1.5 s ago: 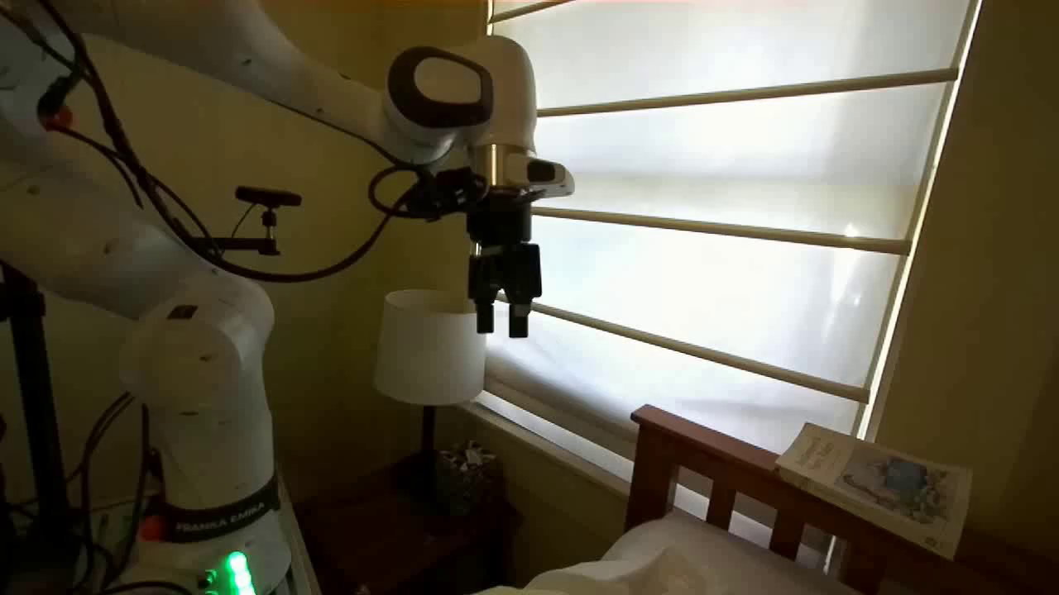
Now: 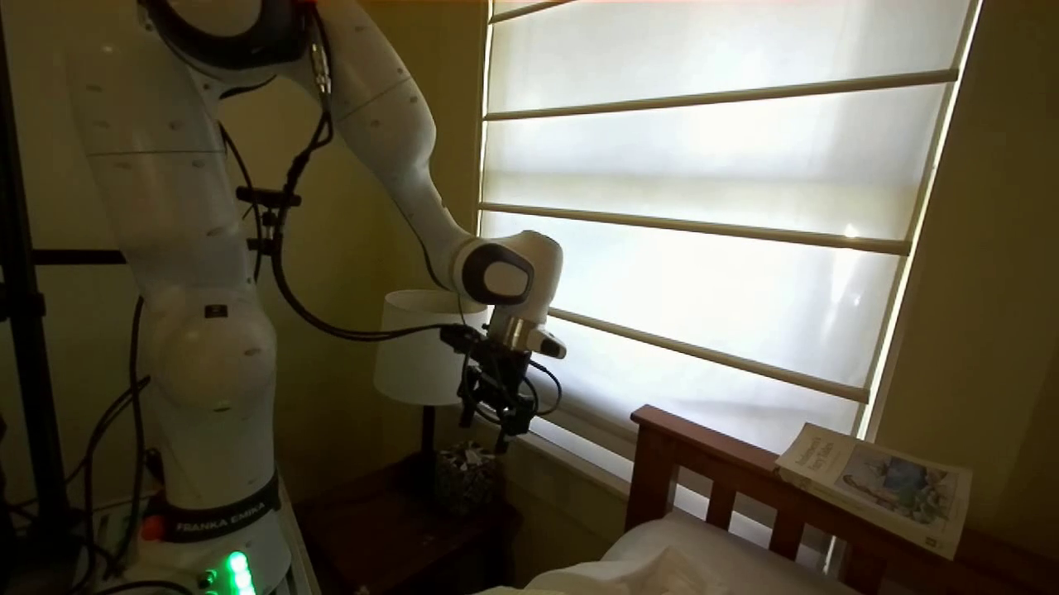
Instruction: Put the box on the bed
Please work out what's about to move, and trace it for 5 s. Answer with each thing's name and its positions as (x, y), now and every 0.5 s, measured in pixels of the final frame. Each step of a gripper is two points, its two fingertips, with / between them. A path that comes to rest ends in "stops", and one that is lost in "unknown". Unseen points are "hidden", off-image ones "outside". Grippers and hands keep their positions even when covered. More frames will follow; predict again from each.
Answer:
gripper: (501, 451)/(468, 427) (505, 448)/(472, 425) (494, 475)/(463, 450) (481, 496)/(450, 473) (497, 483)/(468, 461) (496, 475)/(470, 447) (488, 487)/(464, 458) (502, 465)/(482, 436) (495, 476)/(477, 445) (485, 490)/(467, 460) (480, 481)/(459, 453)

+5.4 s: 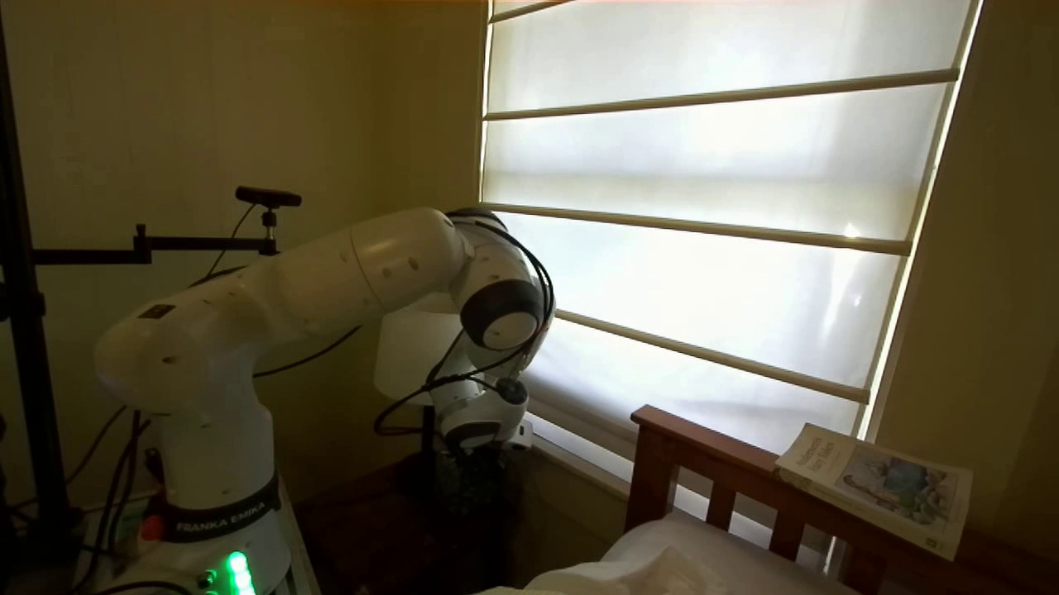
patterned tissue box: (468, 481) (468, 481) (468, 481) (472, 478) (484, 471) (504, 458) (523, 447) (559, 476) (596, 445) (610, 416) (658, 436)
gripper: (489, 477)/(469, 450) (490, 486)/(472, 459) (485, 482)/(475, 468) (482, 486)/(481, 485) (497, 482)/(496, 480) (508, 465)/(508, 463) (524, 453)/(524, 451) (553, 488)/(554, 485) (570, 451)/(572, 448) (578, 423)/(580, 420) (619, 441)/(623, 438)

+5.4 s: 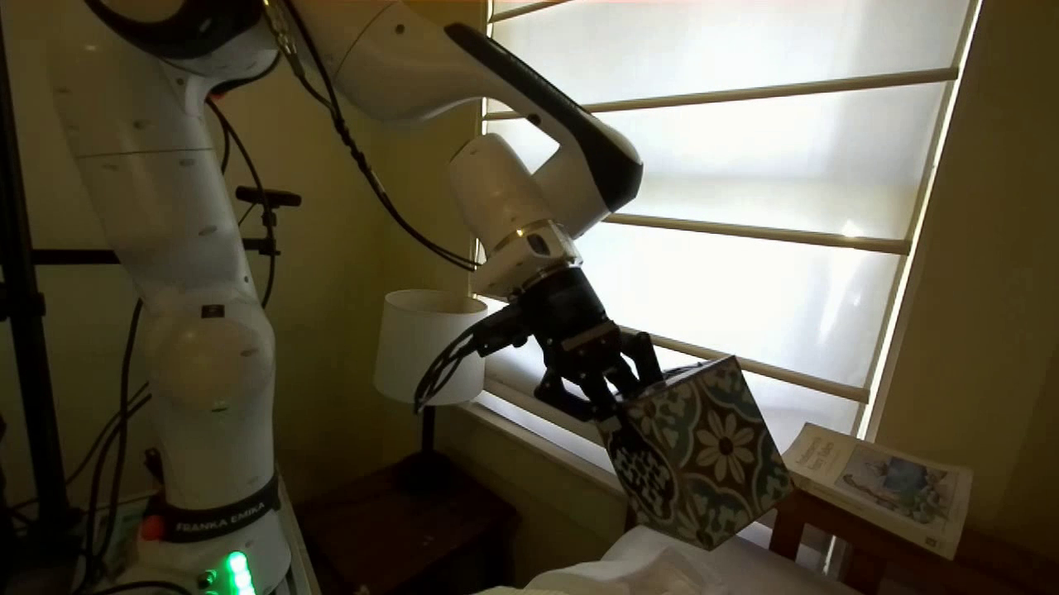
patterned tissue box: (697, 451) (692, 466) (624, 510) (566, 532) (541, 540) (534, 559) (535, 582) (579, 588) (639, 571) (680, 537) (754, 536)
gripper: (641, 450)/(645, 448) (646, 447)/(650, 444) (583, 518)/(588, 516) (521, 498)/(526, 497) (514, 512)/(519, 511) (450, 590)/(455, 587) outside (537, 587)/(543, 585) (594, 578)/(600, 577) (609, 524)/(614, 524) (690, 507)/(695, 507)

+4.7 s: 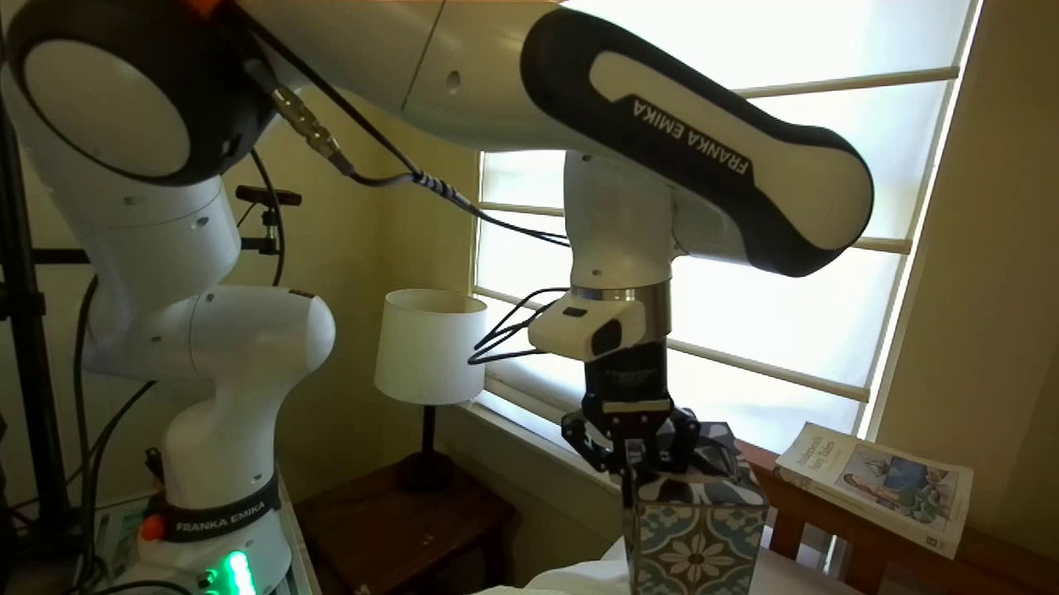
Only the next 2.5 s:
patterned tissue box: (693, 526) (778, 543) (789, 588) (766, 592) stops
gripper: (629, 506)/(635, 506) (715, 524)/(721, 524) (722, 579)/(742, 584) (704, 556)/(778, 573) (640, 472)/(729, 479) (508, 475)/(589, 476)

